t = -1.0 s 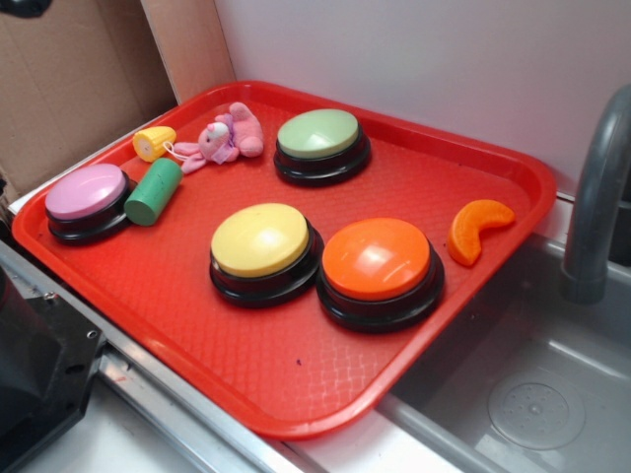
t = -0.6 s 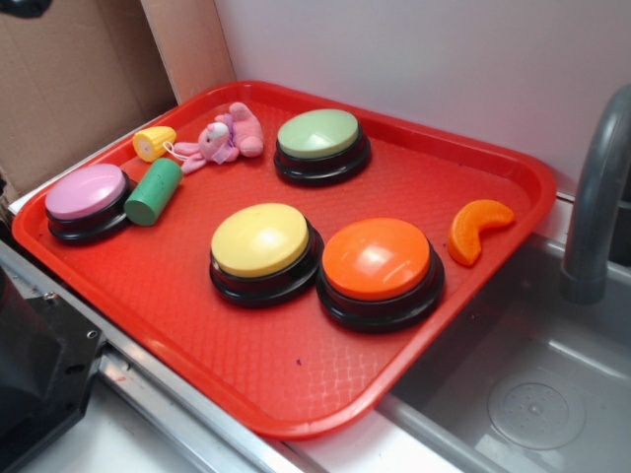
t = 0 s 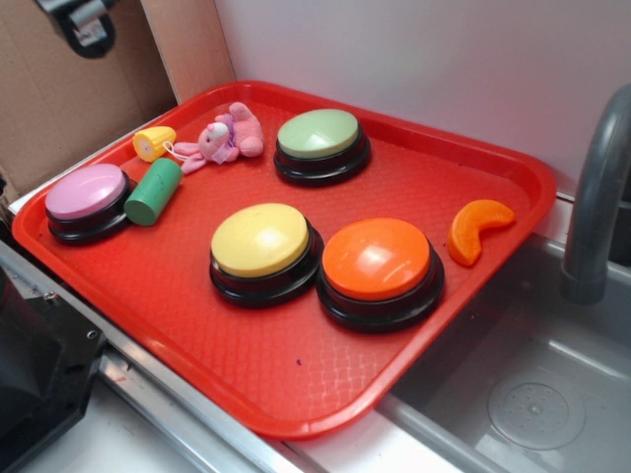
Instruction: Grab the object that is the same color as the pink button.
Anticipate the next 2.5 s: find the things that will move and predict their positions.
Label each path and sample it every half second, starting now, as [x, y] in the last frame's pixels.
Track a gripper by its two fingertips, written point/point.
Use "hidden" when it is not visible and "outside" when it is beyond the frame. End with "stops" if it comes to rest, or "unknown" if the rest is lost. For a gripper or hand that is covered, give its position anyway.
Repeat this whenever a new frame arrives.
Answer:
pink plush bunny: [224, 138] [224, 138] [224, 138] [225, 136] [227, 139] [209, 99]
robot's right gripper: [83, 22]/[112, 53] [165, 48]/[181, 91] [208, 95]/[227, 137] [221, 132]/[240, 169] [226, 139]/[242, 164] [196, 111]/[217, 127]

